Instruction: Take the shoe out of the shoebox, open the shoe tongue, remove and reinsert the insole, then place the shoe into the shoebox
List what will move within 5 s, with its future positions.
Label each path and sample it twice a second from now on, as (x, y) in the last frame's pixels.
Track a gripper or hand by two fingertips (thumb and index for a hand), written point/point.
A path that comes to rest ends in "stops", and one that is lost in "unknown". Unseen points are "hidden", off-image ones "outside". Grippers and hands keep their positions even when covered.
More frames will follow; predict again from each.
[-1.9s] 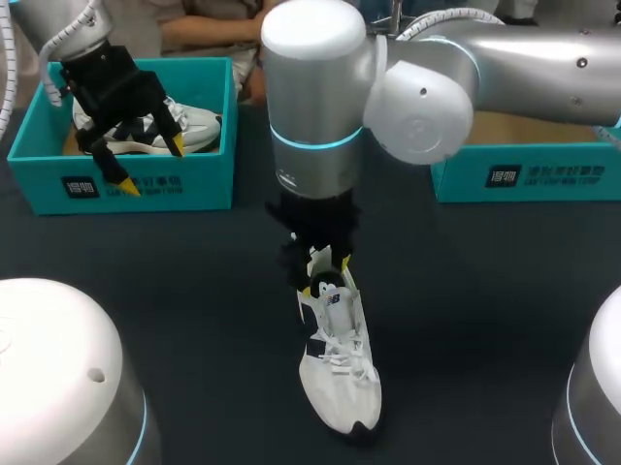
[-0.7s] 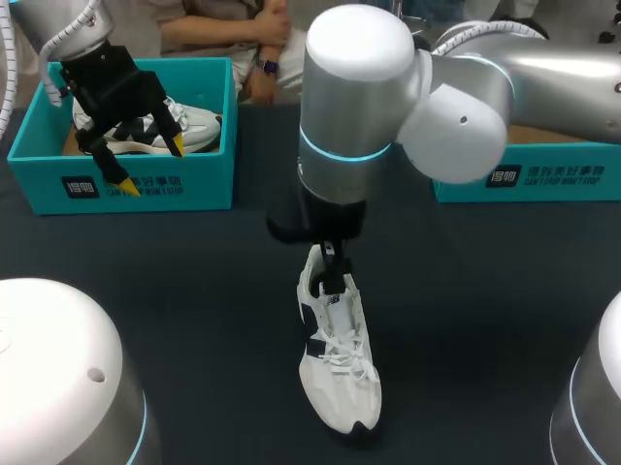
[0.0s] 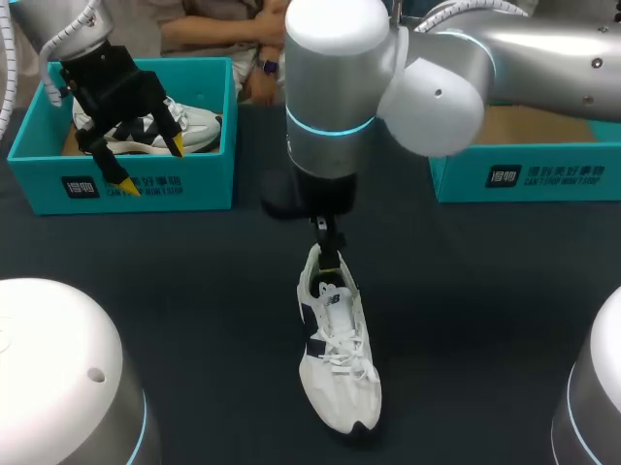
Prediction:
white sneaker: (339, 343) (339, 343) (339, 343) (339, 343) (364, 338) (382, 317) (383, 285) (390, 261) (397, 236) (438, 200) (496, 158)
right gripper: (330, 275)/(332, 235) (321, 276)/(323, 237) (325, 282)/(326, 244) (330, 277)/(330, 254) (330, 270)/(331, 258) (334, 247)/(336, 237) (343, 207)/(345, 198) (348, 179)/(350, 169) (353, 150)/(354, 140) (395, 116)/(397, 107) (457, 80)/(459, 71)

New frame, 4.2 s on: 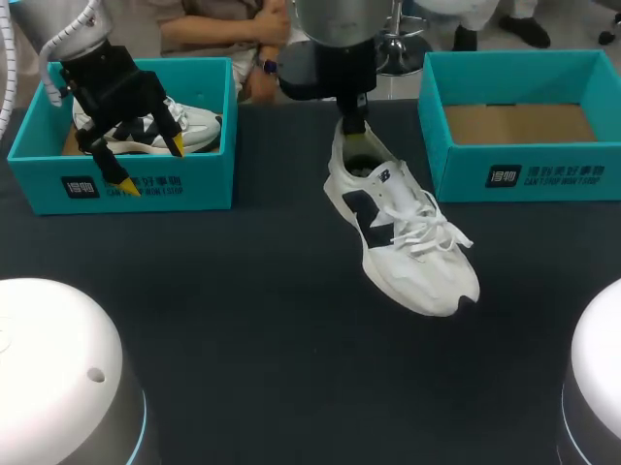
white sneaker: (400, 228) (457, 186) (515, 143) (549, 117) (548, 114) (560, 106) (580, 94) (583, 87) (558, 89) (530, 83) (514, 75)
right gripper: (354, 140)/(356, 131) (416, 104)/(418, 95) (477, 67)/(480, 59) (516, 45)/(519, 37) (522, 43)/(525, 36) (539, 38)/(542, 31) (565, 31)/(568, 25) (569, 28)/(573, 22) (567, 30)/(572, 25) (570, 33)/(580, 29) (569, 33)/(581, 30)

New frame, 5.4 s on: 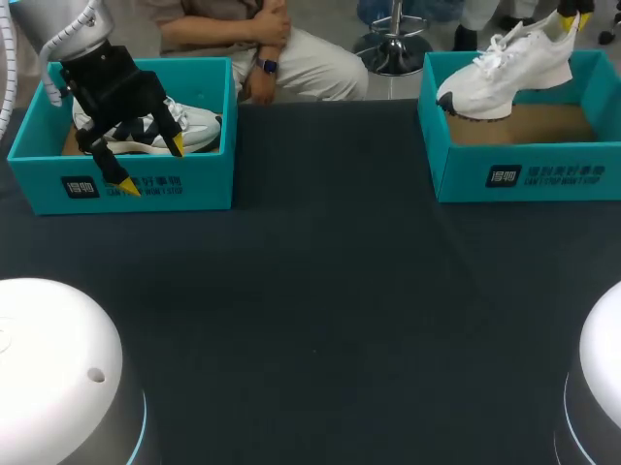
white sneaker: (507, 72) (507, 65) (509, 72) (512, 82) (520, 91) (529, 103) (535, 118) (536, 123) (532, 128) stops
right gripper: (569, 33)/(580, 30) (579, 36)/(590, 35) (589, 50)/(599, 52) (592, 61)/(602, 63) (599, 70)/(609, 71) (607, 83)/(617, 85) (613, 96)/(619, 98) (613, 104)/(619, 106) (607, 118)/(616, 121) (603, 120)/(612, 124) (602, 111)/(611, 116)

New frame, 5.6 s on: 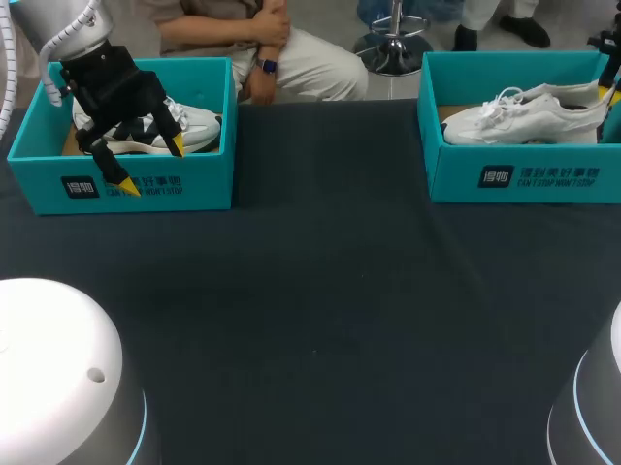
white sneaker: (527, 120) (530, 110) (532, 105) (531, 118) (530, 129) (530, 132) (529, 136) (529, 139) (530, 142) stops
right gripper: (601, 101)/(609, 106) (604, 95)/(613, 101) (607, 95)/(616, 101) (604, 113)/(612, 121) (599, 129)/(607, 137) (601, 132)/(608, 139) (598, 135)/(605, 141) (596, 138)/(604, 143) (597, 142)/(607, 148) (594, 146)/(612, 153) (579, 137)/(619, 155)
hand on the right: (244, 93)/(254, 107) (255, 97)/(266, 109) (264, 100)/(274, 110) (263, 100)/(272, 110) (270, 94)/(282, 105) (308, 65)/(331, 78) outside (358, 27)/(387, 27) (358, 49)/(384, 52) (357, 68)/(380, 75) (350, 79)/(372, 85)

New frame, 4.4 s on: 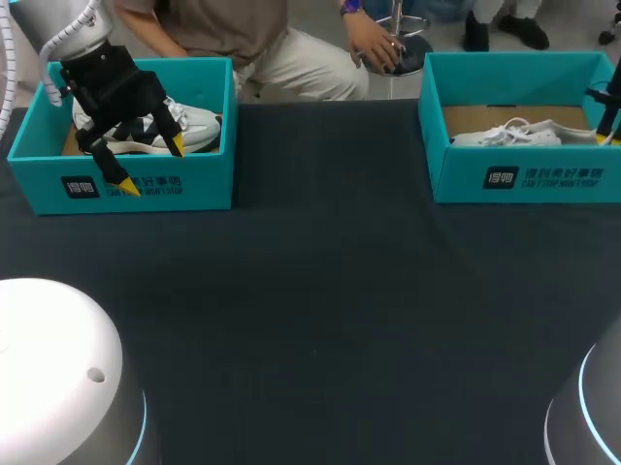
left gripper: (140, 196)/(183, 156) (140, 196)/(183, 156) (140, 196)/(183, 156) (140, 196)/(183, 156) (140, 196)/(183, 156) (140, 196)/(183, 156) (127, 181)/(167, 139) (102, 168)/(142, 126) (75, 149)/(113, 109) (44, 139)/(78, 100) (36, 137)/(68, 98)
right gripper: (598, 146)/(609, 151) (580, 144)/(619, 162) (573, 108)/(619, 126) (555, 85)/(607, 100) (540, 78)/(595, 92) stops
hand on the right: (358, 66)/(381, 73) (352, 78)/(375, 83) (340, 84)/(361, 92) (315, 69)/(329, 76) (317, 80)/(333, 87) (332, 72)/(357, 76) outside outside outside (305, 8)/(324, 21) (300, 45)/(306, 64)

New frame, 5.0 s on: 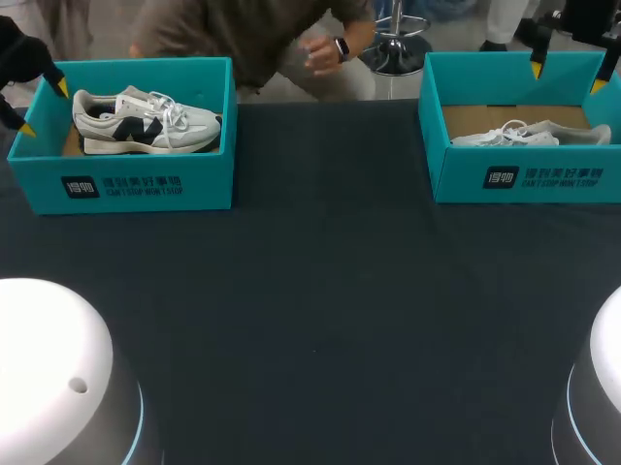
left gripper: (36, 137)/(68, 98) (33, 136)/(66, 98) (24, 133)/(59, 98) (16, 133)/(60, 104) (0, 126)/(47, 109) (0, 122)/(44, 110) (18, 115)/(64, 107) (36, 108)/(85, 103) (45, 108)/(93, 105) (52, 109)/(98, 107) (62, 111)/(90, 110)
hand on the left: outside (362, 66)/(356, 80) (467, 53)/(458, 83) (481, 95)/(467, 123) (484, 113)/(463, 139) (485, 118)/(458, 143) (444, 79)/(424, 98) (403, 39)/(391, 54) (337, 30)/(329, 43) (266, 29)/(260, 40) (271, 24)/(266, 34)
hand on the right: (300, 45)/(306, 64) outside (570, 78)/(597, 107) (579, 112)/(608, 132) (582, 135)/(606, 143) (582, 135)/(605, 141) (556, 76)/(574, 83) (529, 17)/(542, 24) (475, 8)/(484, 18) (415, 13)/(419, 26) outside

